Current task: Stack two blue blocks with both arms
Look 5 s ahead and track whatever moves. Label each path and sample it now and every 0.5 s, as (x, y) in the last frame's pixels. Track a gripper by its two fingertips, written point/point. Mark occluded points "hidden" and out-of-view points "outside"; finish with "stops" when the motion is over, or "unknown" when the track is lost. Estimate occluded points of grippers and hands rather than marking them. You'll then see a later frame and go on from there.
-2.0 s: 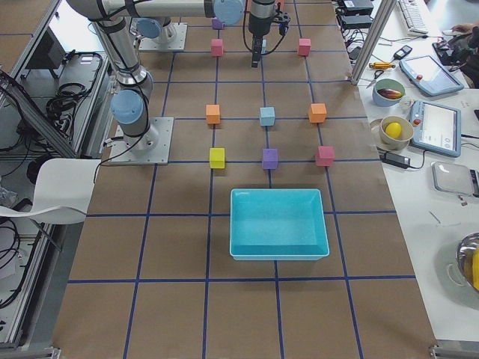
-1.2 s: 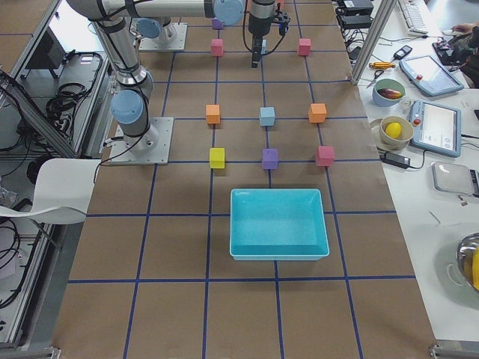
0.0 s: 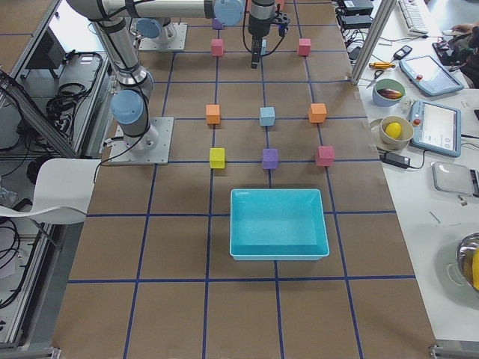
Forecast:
light blue block: (267, 116) (267, 116) (267, 116) (267, 116) (267, 116) (267, 116) (268, 113) (277, 100) (280, 90) (278, 85) (277, 79)
left gripper: (254, 68)/(254, 61) (263, 82)/(263, 74) (273, 96)/(272, 88) (281, 109)/(280, 100) (277, 113)/(276, 104) (273, 118)/(272, 109) (272, 118)/(271, 109) (280, 103)/(280, 95) (284, 93)/(283, 86) (282, 87)/(281, 80) (280, 81)/(279, 75)
right gripper: outside outside outside outside outside outside outside (262, 17)/(262, 11) (262, 23)/(262, 17) (262, 34)/(262, 28) (262, 45)/(262, 38)

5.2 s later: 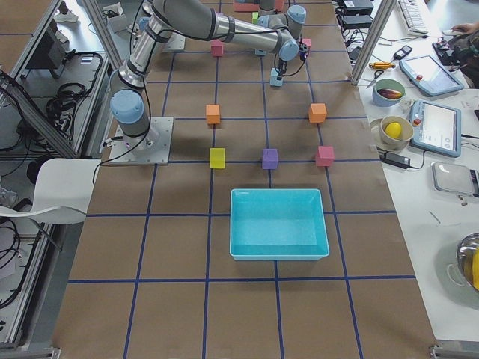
light blue block: (260, 47) hidden hidden (278, 45) (278, 52) (278, 65) stops
left gripper: (279, 79)/(278, 73) (279, 81)/(278, 74) (282, 80)/(282, 73) (287, 79)/(286, 71) (280, 76)/(280, 68) (264, 71)/(264, 63) (261, 71)/(261, 63) stops
right gripper: (262, 49)/(262, 43) (266, 42)/(266, 36) (272, 43)/(271, 37) (278, 46)/(277, 40) (281, 54)/(280, 48) (281, 68)/(281, 61) (280, 71)/(280, 64) stops

